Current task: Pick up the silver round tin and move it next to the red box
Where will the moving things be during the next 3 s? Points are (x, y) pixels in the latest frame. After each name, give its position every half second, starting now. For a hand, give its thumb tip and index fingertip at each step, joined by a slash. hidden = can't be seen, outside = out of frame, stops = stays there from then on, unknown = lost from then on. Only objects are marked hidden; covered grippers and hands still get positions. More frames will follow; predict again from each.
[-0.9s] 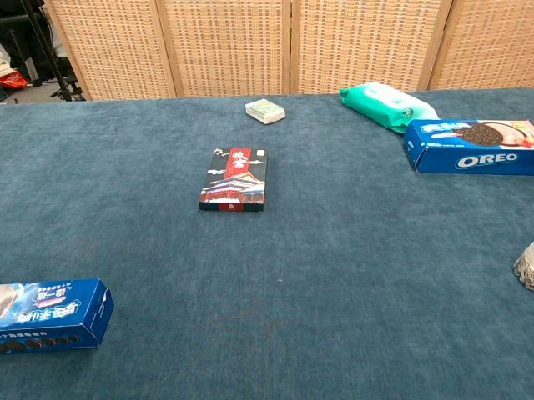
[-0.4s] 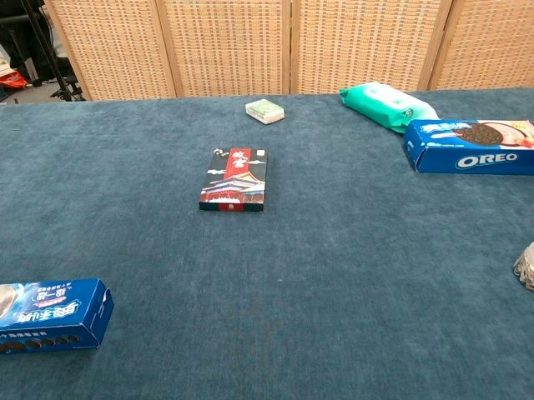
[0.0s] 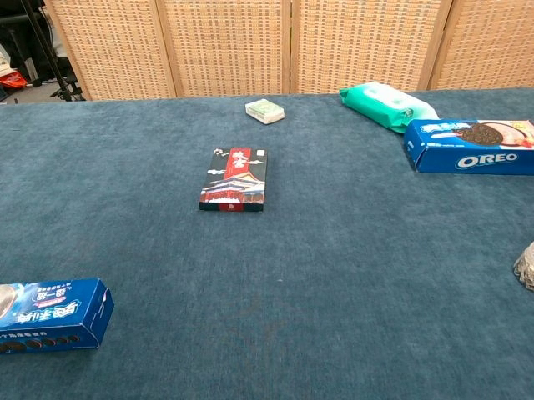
silver round tin: (532, 267) (532, 267) (511, 247) (433, 185) (342, 146) (310, 172) (296, 174)
five-fingered robot hand: outside (532, 273)/(527, 228) (521, 263)/(503, 218) (447, 201)/(419, 158) (348, 157)/(332, 125) (314, 182)/(301, 152) (306, 191)/(279, 124)

